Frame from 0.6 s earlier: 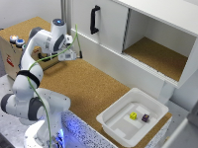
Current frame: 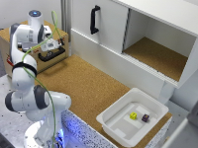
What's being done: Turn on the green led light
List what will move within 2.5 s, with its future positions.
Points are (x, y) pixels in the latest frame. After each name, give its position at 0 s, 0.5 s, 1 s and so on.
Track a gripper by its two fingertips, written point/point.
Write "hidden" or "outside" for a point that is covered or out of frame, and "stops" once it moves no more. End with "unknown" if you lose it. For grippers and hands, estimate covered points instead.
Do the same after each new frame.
gripper: (45, 46)/(33, 49) (35, 39)/(23, 43) (28, 37)/(18, 40) (25, 39)/(22, 40) (25, 40)/(25, 40) (26, 41)/(26, 41)

